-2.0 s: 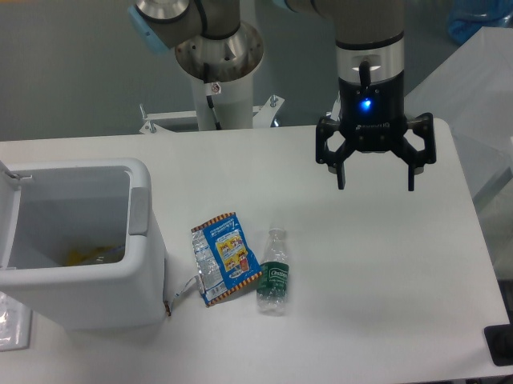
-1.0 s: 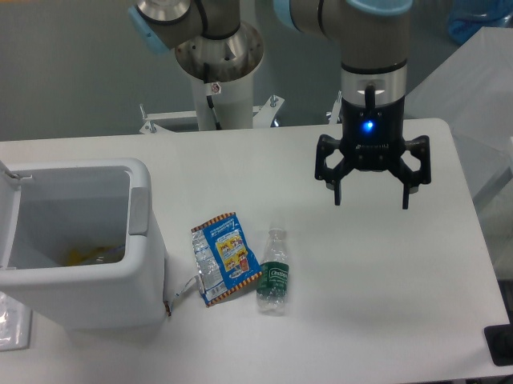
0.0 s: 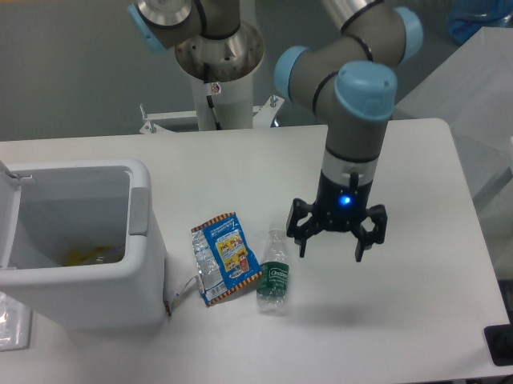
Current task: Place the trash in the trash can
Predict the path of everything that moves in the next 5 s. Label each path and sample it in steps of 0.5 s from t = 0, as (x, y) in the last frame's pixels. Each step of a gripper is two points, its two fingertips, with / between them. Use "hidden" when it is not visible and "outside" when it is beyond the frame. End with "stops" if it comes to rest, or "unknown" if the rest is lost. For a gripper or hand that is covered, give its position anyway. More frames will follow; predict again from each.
gripper: (356, 258)/(304, 254) (323, 286)/(275, 279) (304, 295)/(258, 290) (298, 279)/(254, 276) (295, 293)/(251, 289) (293, 298)/(251, 294) (291, 299)/(249, 295) (292, 299)/(252, 296) (291, 300)/(257, 297) (289, 301)/(259, 299) (285, 301)/(258, 300)

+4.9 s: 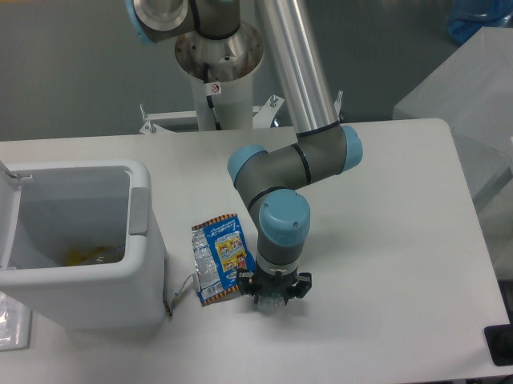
clear plastic bottle with green label: (273, 274) (282, 293) (289, 299) (293, 285) (258, 253) (147, 227) (70, 217) (50, 226) (82, 235) (94, 233) (95, 233)
gripper: (285, 301)/(258, 300) (297, 325)/(266, 323) (304, 346)/(264, 343) (314, 323)/(267, 314) (291, 290)/(238, 276) (168, 245)/(112, 223) (53, 253)/(6, 225) (48, 261)/(6, 234) (52, 263)/(5, 230) (97, 260)/(35, 222) (243, 265)/(185, 244)

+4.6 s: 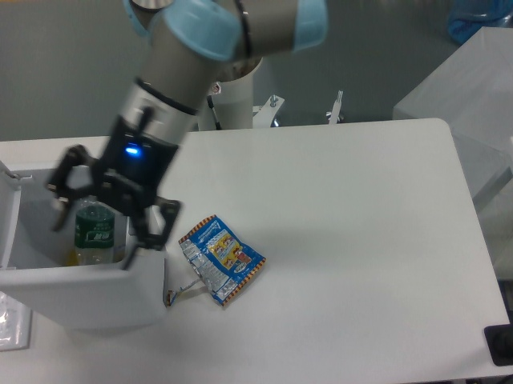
gripper: (116, 261)/(53, 225) (255, 265)/(197, 246) (286, 291)/(235, 273) (285, 286)/(241, 266) (289, 285)/(248, 267) (269, 278)/(230, 259) (270, 275)/(232, 256) (270, 275)/(233, 256) (266, 275)/(232, 257) (262, 276)/(229, 259) (254, 270)/(230, 258)

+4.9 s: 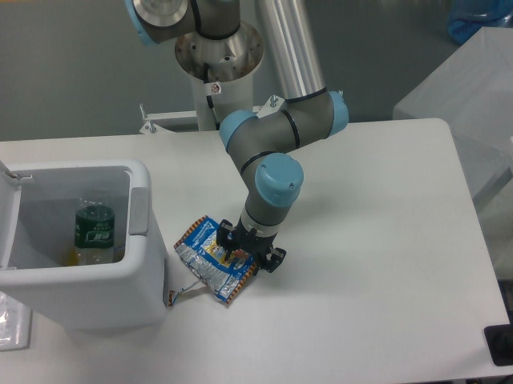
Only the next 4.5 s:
blue snack wrapper: (216, 260) (217, 263) (223, 271) (244, 302) (236, 295) (152, 250) (69, 198) (63, 195) hidden hidden
gripper: (256, 271)/(229, 257) (246, 265)/(235, 260) (255, 259)/(250, 256) (271, 275)/(263, 273) (282, 266)/(272, 264) (199, 201)/(186, 197) (115, 180)/(104, 175) (93, 184)/(84, 178) (103, 195)/(92, 187) (120, 189)/(69, 156)

